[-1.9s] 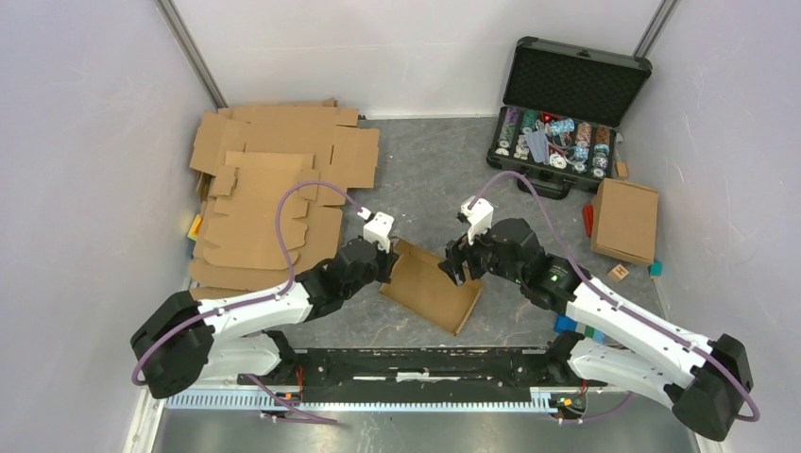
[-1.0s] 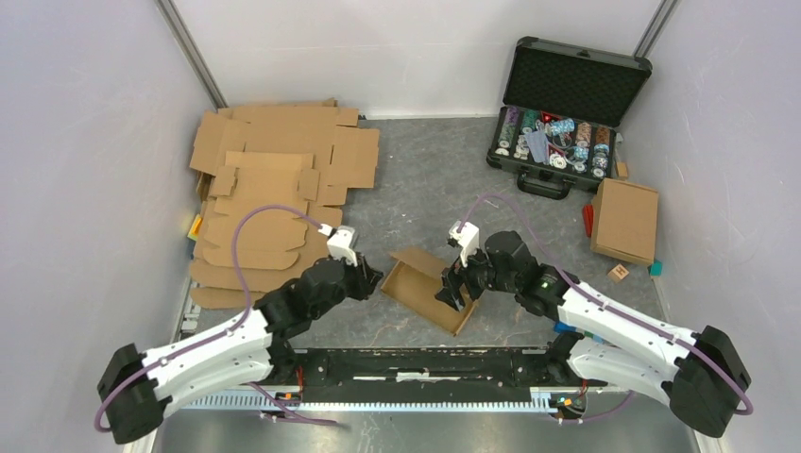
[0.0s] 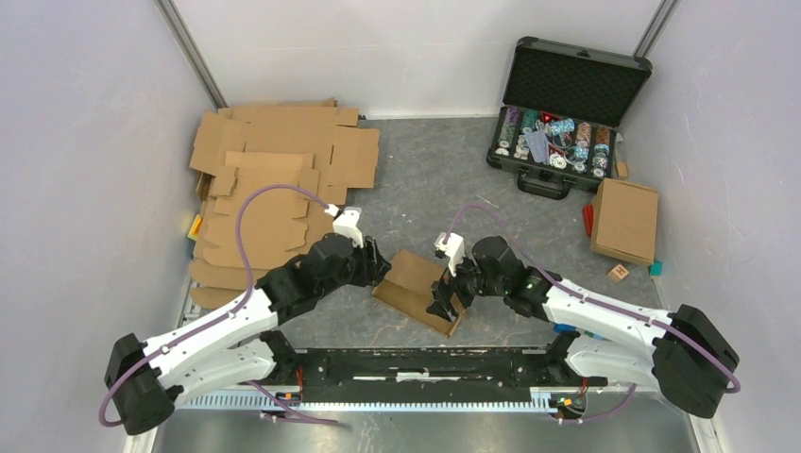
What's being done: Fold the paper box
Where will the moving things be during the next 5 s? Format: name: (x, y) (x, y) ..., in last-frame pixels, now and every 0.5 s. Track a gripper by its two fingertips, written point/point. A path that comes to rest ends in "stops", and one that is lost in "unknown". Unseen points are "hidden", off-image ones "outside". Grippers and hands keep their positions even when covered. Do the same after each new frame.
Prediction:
robot's left gripper: (374, 262)/(389, 264) (384, 269)/(393, 271) (383, 277)/(390, 278) (379, 287)/(386, 288) (372, 279)/(388, 283) (365, 283)/(384, 287) (377, 287)/(384, 288) (378, 284)/(383, 285) (388, 276)/(393, 276) (382, 270)/(397, 272) (369, 293)/(378, 294)
robot's right gripper: (427, 309)/(441, 282) (418, 316)/(432, 288) (407, 309)/(422, 280) (429, 300)/(429, 299) (438, 310)/(442, 306) (447, 314)/(466, 300) (447, 324)/(460, 317) (450, 319)/(462, 313) (455, 302)/(470, 294) (458, 291)/(485, 271) (446, 275)/(468, 257)

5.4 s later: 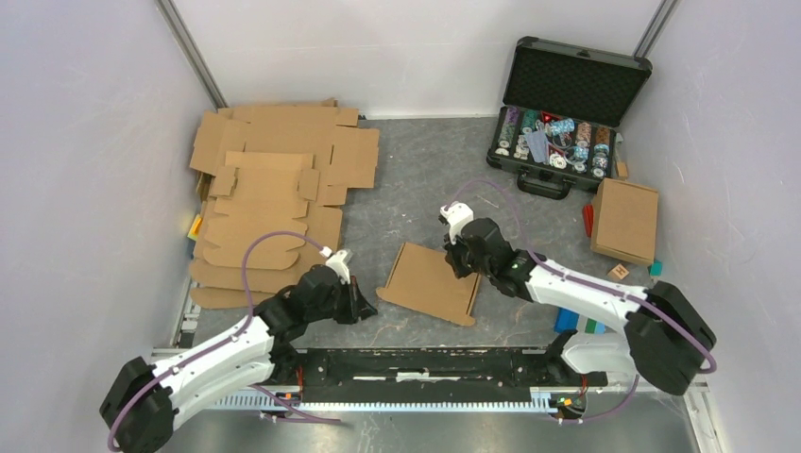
brown cardboard box: (429, 284) (429, 282) (424, 267) (426, 268) (424, 270) (421, 270) (416, 270) (414, 269) (419, 262) (429, 246) (428, 251)
robot's left gripper: (376, 311)/(376, 311) (387, 317)/(387, 317) (395, 318)/(395, 318) (407, 303)/(407, 303) (405, 297)/(405, 297) (386, 313)/(386, 313) (385, 315)/(385, 315) (395, 301)/(395, 301) (408, 291)/(408, 291) (421, 270)/(421, 270) (431, 272)/(431, 272)
robot's right gripper: (448, 257)/(448, 257) (446, 253)/(446, 253) (435, 242)/(435, 242) (437, 244)/(437, 244) (444, 247)/(444, 247) (440, 249)/(445, 246) (436, 248)/(436, 248) (432, 246)/(432, 246) (433, 244)/(433, 244) (437, 255)/(437, 255) (436, 261)/(436, 260)

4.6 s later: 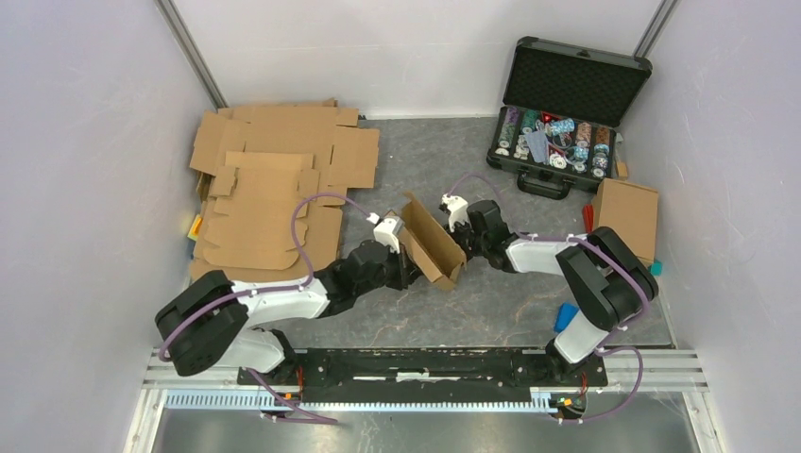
robot's right gripper: (437, 257)/(437, 256) (435, 261)/(436, 261) (437, 254)/(440, 251) (432, 270)/(437, 266) (440, 258)/(448, 252) (429, 253)/(437, 247) (439, 251)/(448, 244) (434, 246)/(453, 233) (427, 250)/(448, 234) (426, 275)/(449, 253) (441, 270)/(452, 260)

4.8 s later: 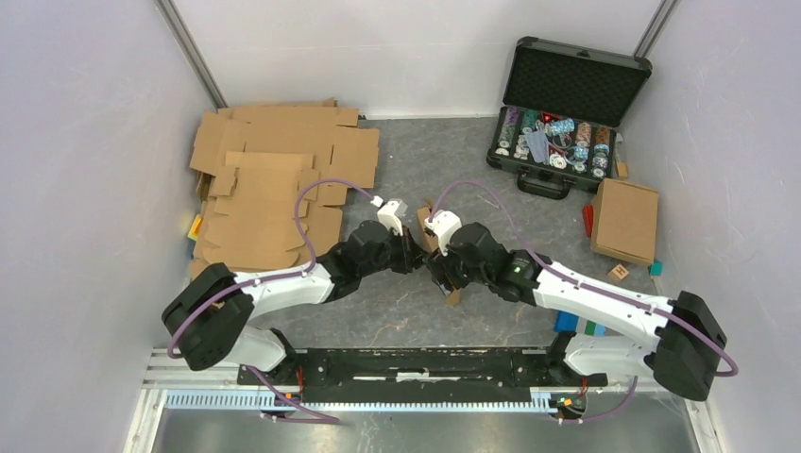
brown cardboard box: (438, 254) (434, 246) (432, 255) (432, 266) (427, 262) (427, 260) (430, 260) (435, 263) (446, 278) stops
robot's left gripper: (431, 256)/(431, 256) (401, 238)/(402, 238) (383, 255)/(388, 256) (390, 259)/(396, 260) (395, 255)/(401, 256) (396, 253)/(402, 253) (398, 250)/(404, 251) (391, 250)/(398, 251) (378, 245)/(387, 247) (395, 246)/(405, 251) (402, 238)/(411, 243)
robot's right gripper: (434, 277)/(452, 260) (447, 266)/(456, 257) (448, 290)/(461, 273) (442, 290)/(457, 268) (432, 281)/(451, 253) (434, 278)/(454, 249) (422, 270)/(438, 246) (431, 266)/(438, 256) (444, 286)/(450, 276) stops

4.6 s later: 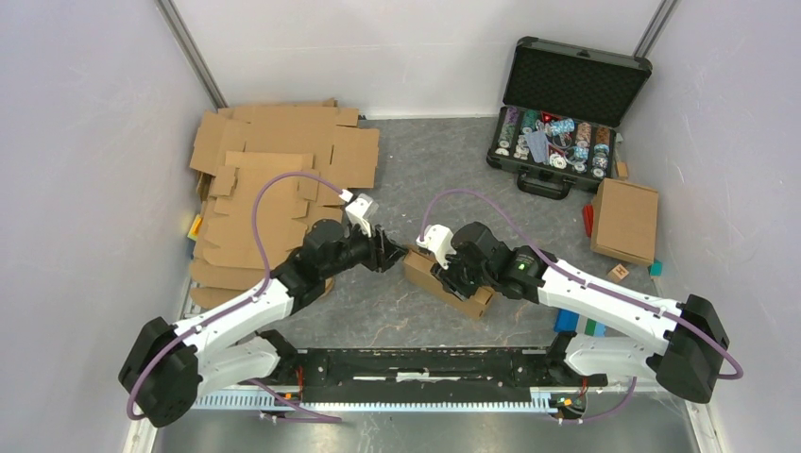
robot's left gripper: (397, 243)/(407, 249) (406, 241)/(412, 244) (412, 249)/(413, 250) stops

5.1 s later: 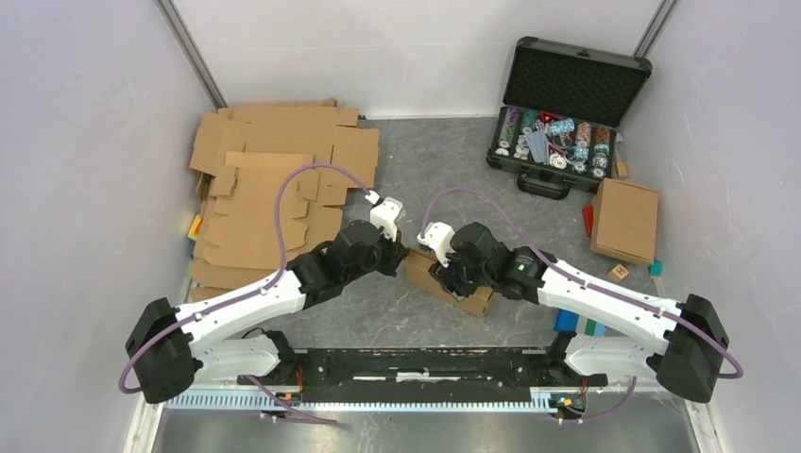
robot's left gripper: (407, 251)/(407, 251) (409, 252)/(409, 252) (408, 254)/(408, 254) (410, 256)/(410, 256) (412, 257)/(412, 257) (417, 257)/(417, 257) (420, 256)/(420, 256) (421, 256)/(421, 256) (401, 265)/(411, 270) (397, 243)/(422, 249) (410, 244)/(426, 247)
robot's right gripper: (443, 287)/(453, 272) (439, 288)/(458, 262) (439, 257)/(448, 247) (444, 261)/(445, 260) (450, 277)/(454, 272) (436, 272)/(451, 253) (442, 292)/(456, 268) (449, 284)/(457, 272) stops

